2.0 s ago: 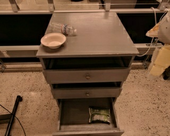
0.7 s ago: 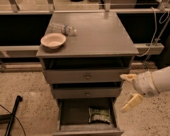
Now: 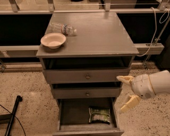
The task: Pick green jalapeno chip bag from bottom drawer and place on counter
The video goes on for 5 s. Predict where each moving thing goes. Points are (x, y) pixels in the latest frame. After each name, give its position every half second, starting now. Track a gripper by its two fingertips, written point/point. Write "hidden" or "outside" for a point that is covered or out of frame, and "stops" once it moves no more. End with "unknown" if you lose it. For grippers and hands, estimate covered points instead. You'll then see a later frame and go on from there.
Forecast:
robot gripper with yellow fingers: (117, 77)/(119, 112) (111, 87)/(110, 122) (106, 89)/(105, 124) (105, 91)/(103, 124) (104, 93)/(102, 125) (103, 94)/(101, 125) (100, 96)/(97, 124) (100, 97)/(97, 123) (101, 98)/(98, 123) (104, 100)/(101, 124) (109, 103)/(106, 126)

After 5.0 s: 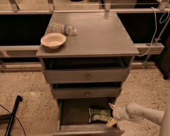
green jalapeno chip bag: (99, 115) (99, 115) (99, 115) (99, 115) (99, 115) (99, 115) (99, 115) (97, 116) (95, 116) (94, 116) (95, 115)
robot gripper with yellow fingers: (109, 103)/(106, 126) (110, 105)/(107, 128) (109, 107)/(107, 126) (108, 110)/(106, 124) (107, 112)/(107, 125) (107, 114)/(107, 125) (106, 115)/(106, 123) (105, 116)/(105, 119) (104, 113)/(104, 115) (102, 109)/(102, 110) (100, 104)/(100, 106)

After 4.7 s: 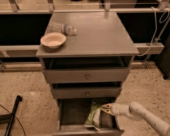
green jalapeno chip bag: (94, 117) (95, 115) (96, 114) (95, 114) (96, 112) (97, 109) (97, 106) (98, 98) (100, 85) (100, 71) (100, 57)
robot gripper with yellow fingers: (101, 107)/(101, 109) (100, 102)/(100, 105) (99, 100)/(99, 103) (98, 100)/(98, 103) (99, 97)/(99, 101) (100, 94)/(100, 98) (100, 91)/(100, 96) (100, 83)/(101, 88) (101, 69)/(102, 73) (102, 52)/(102, 57) (102, 36)/(103, 41)

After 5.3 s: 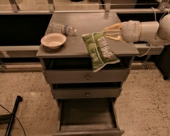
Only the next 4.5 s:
green jalapeno chip bag: (100, 52) (101, 44) (103, 40) (107, 38) (108, 37) (107, 42) (105, 47) stops
robot gripper with yellow fingers: (103, 30)/(103, 35) (103, 24)/(103, 28) (104, 21)/(104, 24) (108, 19)/(108, 23) (110, 19)/(110, 23) (113, 13)/(110, 29) (116, 7)/(110, 36) (119, 9)/(115, 38) (121, 10)/(119, 40) (122, 11)/(121, 41)

